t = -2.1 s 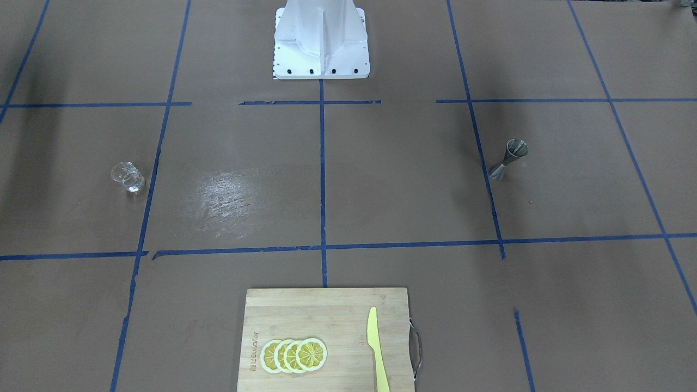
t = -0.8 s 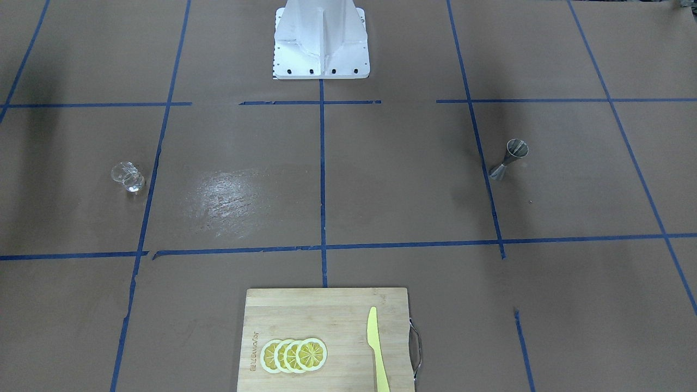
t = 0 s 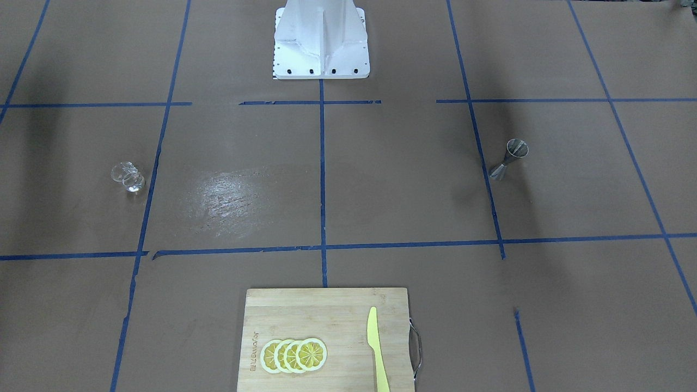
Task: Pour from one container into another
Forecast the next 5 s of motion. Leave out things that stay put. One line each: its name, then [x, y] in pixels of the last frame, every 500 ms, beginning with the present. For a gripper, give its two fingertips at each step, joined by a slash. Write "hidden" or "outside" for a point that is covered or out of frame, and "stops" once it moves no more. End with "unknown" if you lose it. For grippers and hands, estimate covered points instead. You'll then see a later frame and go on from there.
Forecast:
robot's left gripper: outside outside outside/[667, 138] [658, 156]/[614, 137] [608, 158]/[568, 141] [570, 155]/[533, 142] [553, 150]/[516, 138] [547, 153]/[510, 142] [538, 159]/[502, 150] [531, 163]/[496, 155] [524, 169]/[492, 161]

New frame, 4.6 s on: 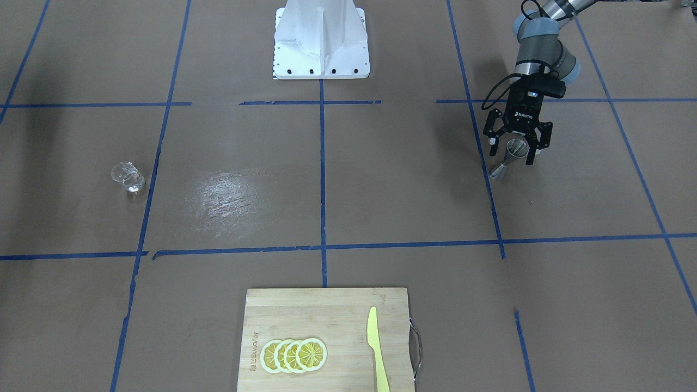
steel jigger: [509, 159] [509, 159] [509, 159] [508, 155] [508, 150] [508, 144] [491, 143] [466, 144] [436, 146] [377, 153] [329, 157]
robot's left gripper: [528, 165]/[494, 157] [523, 169]/[493, 162] [514, 170]/[498, 166] [513, 170]/[498, 167] [510, 169]/[502, 167] [509, 162]/[501, 159] [487, 145]/[479, 140] [478, 143]/[472, 137] [432, 162]/[427, 155] [361, 170]/[357, 162] [323, 169]/[321, 161]

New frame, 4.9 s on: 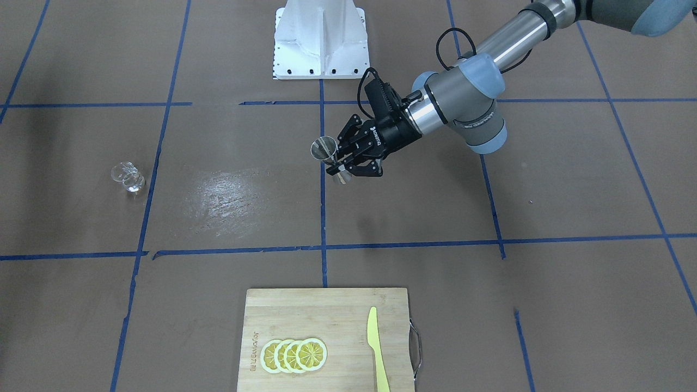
steel jigger: [330, 158] [324, 155] [317, 153] stops
robot's left gripper: [329, 172]/[326, 164] [314, 162]/[312, 154] stops
robot's right gripper: outside outside [49, 170]/[5, 169] [81, 165]/[39, 165] [112, 164]/[70, 162] [130, 164]/[87, 162] [140, 173]/[97, 170] [143, 181]/[101, 178] [141, 184]/[100, 181] [142, 185]/[103, 182] [144, 184]/[106, 181]

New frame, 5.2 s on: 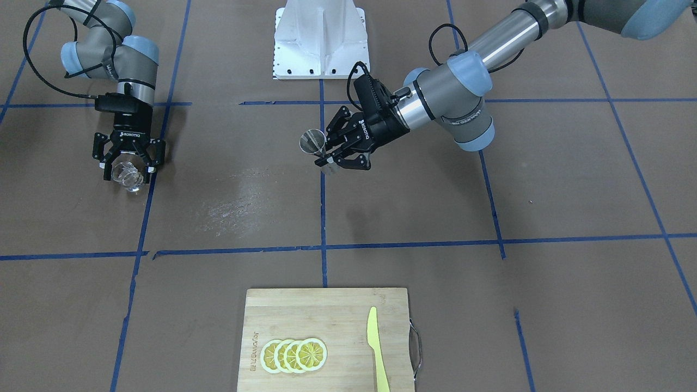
small clear glass cup: [129, 177] [130, 177] [130, 176] [129, 174] [129, 171] [139, 173] [151, 176] [178, 164] [208, 150] [226, 143] [242, 136]
robot's right gripper: [145, 184]/[108, 181] [147, 185]/[117, 183] [143, 187]/[121, 185] [146, 184]/[124, 183] [146, 178]/[123, 179] [144, 186]/[119, 189] [167, 181]/[141, 186] [176, 174]/[149, 179] [218, 153]/[190, 157] [267, 135]/[239, 135] [269, 132]/[241, 130]

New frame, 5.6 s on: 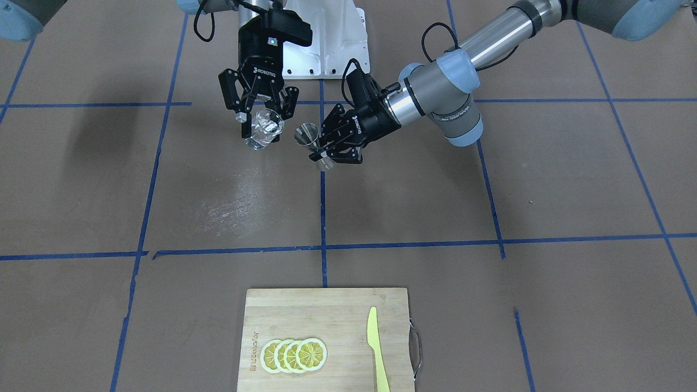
small clear glass cup: [262, 128] [272, 127] [279, 125] [280, 123] [280, 121] [281, 121] stops
robot's right gripper: [274, 134]/[250, 130] [285, 132]/[262, 126] [289, 130]/[267, 123] [287, 129]/[268, 120] [288, 126]/[270, 116] [285, 126]/[270, 115] stops

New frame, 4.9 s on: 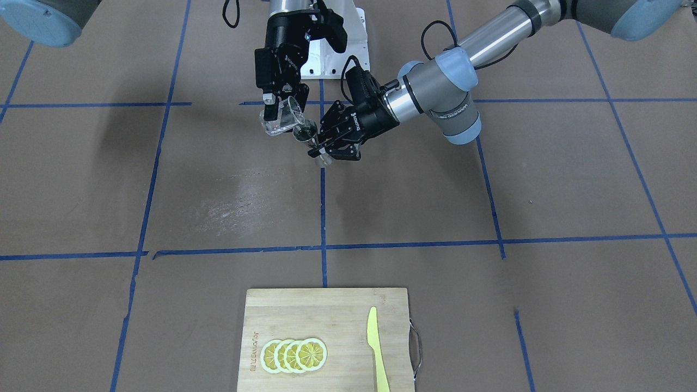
steel jigger: [313, 143] [313, 143] [313, 142] [313, 141] [343, 141] [377, 141] [423, 135] [475, 126] [519, 118] [512, 120] [506, 122]
small clear glass cup: [283, 117] [284, 113] [280, 115] [265, 125] [251, 133] [237, 139] stops
robot's left gripper: [311, 155]/[309, 147] [310, 155]/[309, 147] [310, 154]/[309, 147] [311, 154]/[309, 146] [319, 153]/[317, 145] [361, 155]/[357, 146] [428, 155]/[423, 147] [481, 142]/[477, 134] [512, 132]/[506, 125] [525, 130]/[518, 122] [504, 134]/[498, 127]
robot's right gripper: [287, 123]/[272, 112] [291, 119]/[274, 108] [293, 118]/[273, 108] [276, 132]/[252, 124] [250, 145]/[224, 138] [244, 148]/[218, 141] stops

